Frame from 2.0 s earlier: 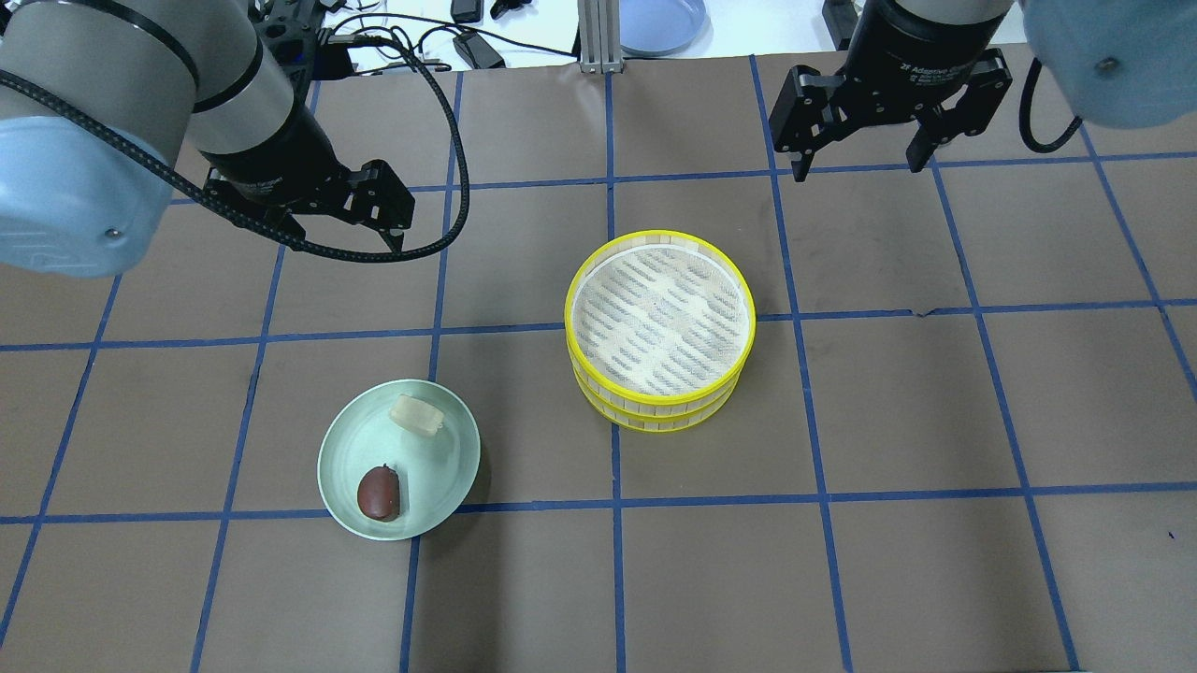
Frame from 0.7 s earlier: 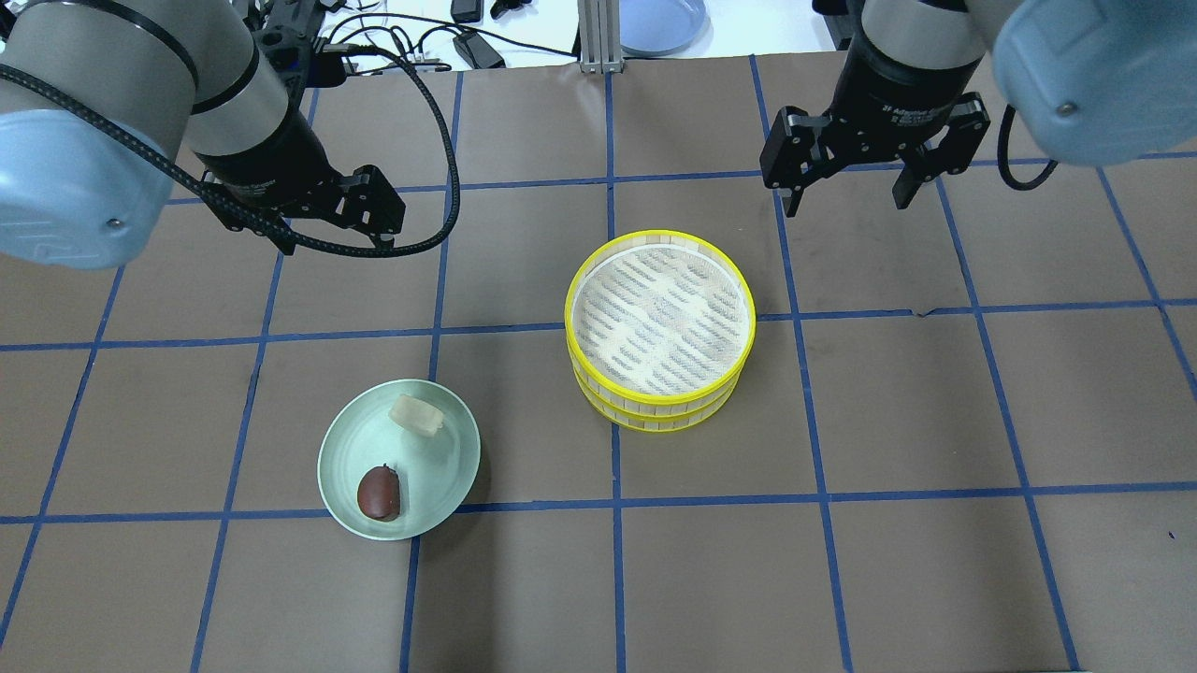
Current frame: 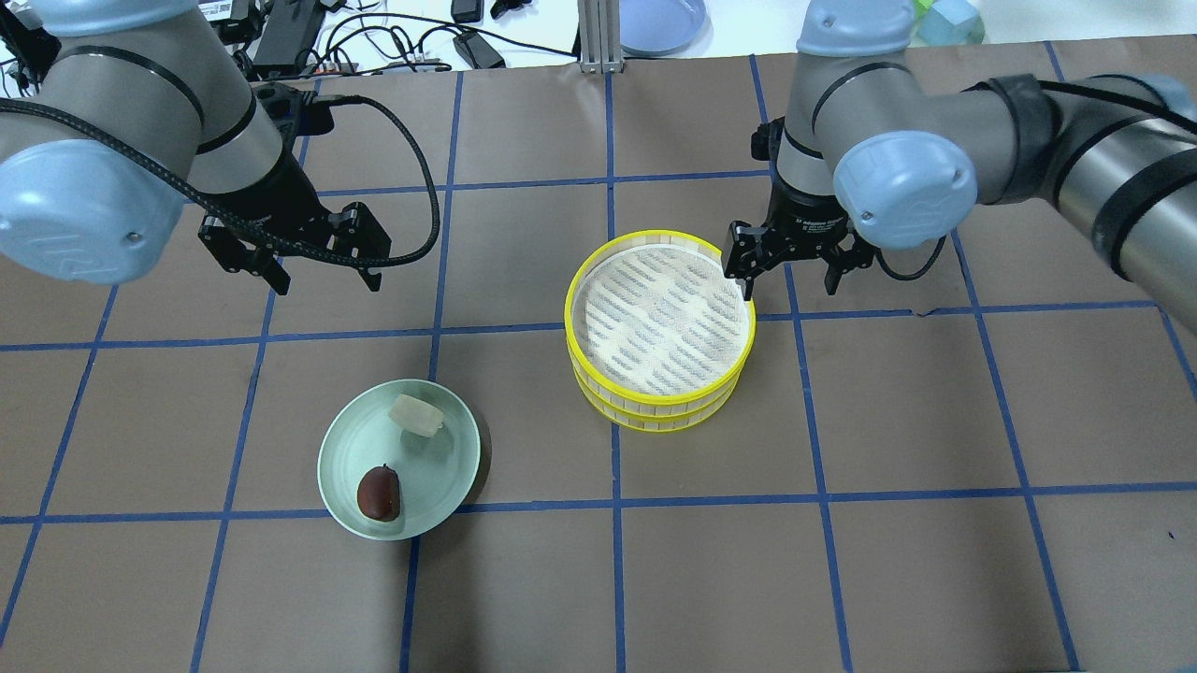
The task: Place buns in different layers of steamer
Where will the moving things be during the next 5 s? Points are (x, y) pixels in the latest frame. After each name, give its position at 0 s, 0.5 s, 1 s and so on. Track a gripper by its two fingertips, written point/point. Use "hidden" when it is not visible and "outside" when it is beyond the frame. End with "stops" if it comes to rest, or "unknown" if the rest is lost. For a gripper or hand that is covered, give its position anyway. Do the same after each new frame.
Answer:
white bun: (417, 415) (417, 415) (417, 415) (417, 415) (416, 413) (403, 375) (387, 327) (450, 267) (552, 248) (619, 271) (641, 294)
yellow-rimmed steamer layer: (660, 323) (660, 323) (663, 318) (666, 312) (668, 306) (666, 301) (705, 286) (833, 278) (898, 286) stops
robot's left gripper: (291, 290)/(375, 286) (329, 358)/(405, 351) (372, 407)/(438, 397) (388, 419)/(447, 410) (399, 422)/(440, 416) (403, 390)/(419, 387) (379, 334)/(392, 330) (433, 274)/(443, 270) (547, 257)/(556, 253) (625, 292)/(634, 289) (635, 290)/(654, 284)
robot's right gripper: (750, 292)/(827, 287) (733, 296)/(805, 293) (736, 295)/(791, 293) (750, 300)/(770, 299) (750, 303)/(757, 303) (749, 301)/(755, 302) (788, 285)/(795, 286) (936, 264)/(944, 264) (988, 271)/(995, 270) stops

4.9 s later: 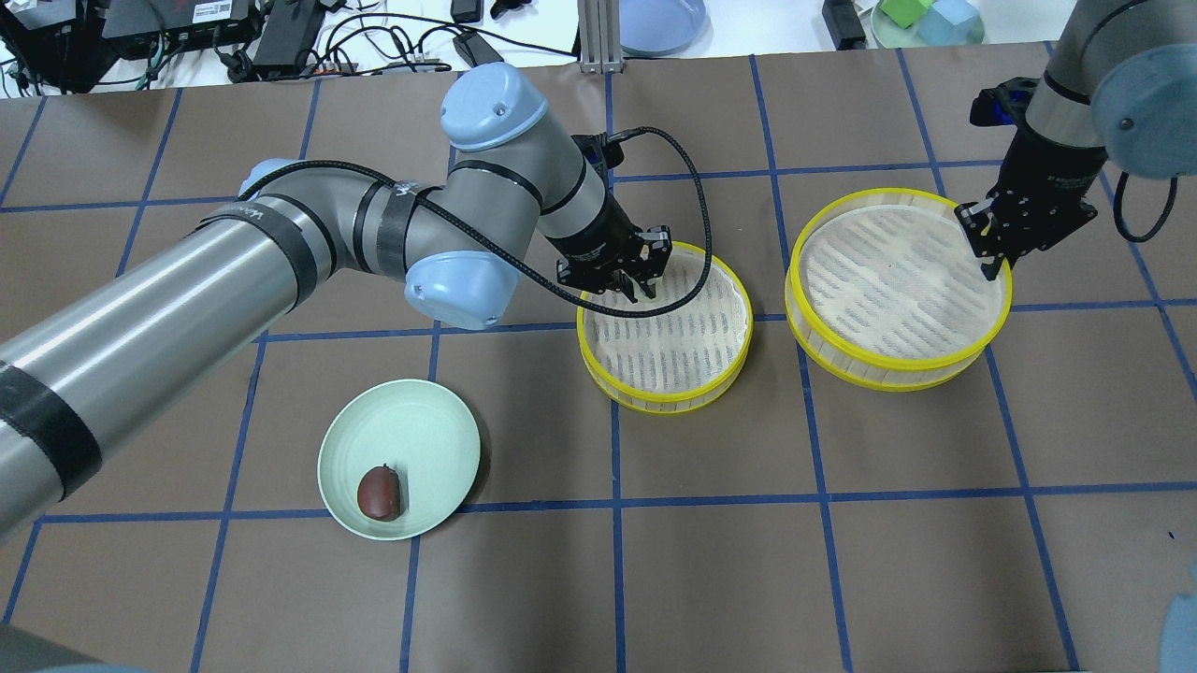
white bun: (640, 288) (645, 324) (647, 338) (647, 338) hidden hidden hidden hidden hidden hidden hidden
brown bun: (378, 492) (378, 492) (378, 492) (378, 492) (378, 492) (378, 492) (378, 492) (378, 492) (379, 488) (378, 417) (375, 334)
yellow-rimmed steamer layer: (900, 288) (885, 288) (807, 290) (714, 294) (673, 297) stops
robot's left gripper: (638, 294)/(650, 290) (578, 262)/(641, 242) (453, 235)/(523, 217) (332, 263)/(407, 253) (301, 367)/(373, 356) (322, 434)/(392, 421) (338, 463)/(406, 447) (353, 483)/(412, 467) (373, 481)/(397, 474) (362, 421)/(370, 419) (346, 327)/(352, 326)
robot's right gripper: (987, 274)/(995, 273) (981, 276)/(989, 276) (903, 278)/(910, 278) (783, 291)/(790, 292) (758, 296)/(765, 297) (753, 297)/(760, 298) (749, 299)/(756, 300) (750, 302)/(760, 303) (729, 301)/(780, 305) (732, 225)/(814, 230) (774, 154)/(880, 159)

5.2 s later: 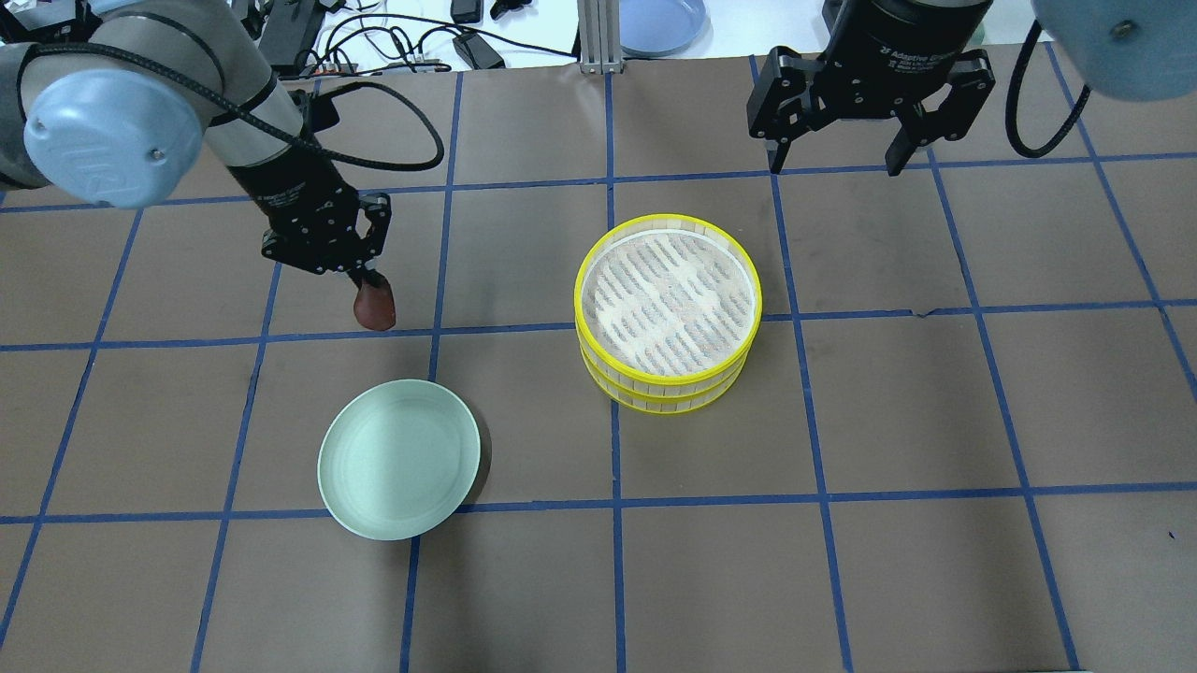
brown bun: (374, 301) (491, 241) (588, 232) (603, 246) (619, 260) (627, 267) stops
robot's left gripper: (368, 288)/(375, 286) (486, 225)/(491, 222) (579, 222)/(584, 217) (611, 249)/(629, 233) (556, 240)/(611, 197) (429, 211)/(504, 187) (271, 199)/(363, 187) (213, 210)/(317, 201) (193, 212)/(302, 204) stops
robot's right gripper: (777, 163)/(885, 166) (781, 173)/(888, 167) (783, 176)/(889, 169) (784, 176)/(891, 169) (787, 177)/(894, 169) (787, 178)/(894, 170) (787, 179)/(893, 171) (787, 179)/(894, 171) (787, 179)/(893, 171) (784, 186)/(890, 178) (783, 201)/(888, 193)

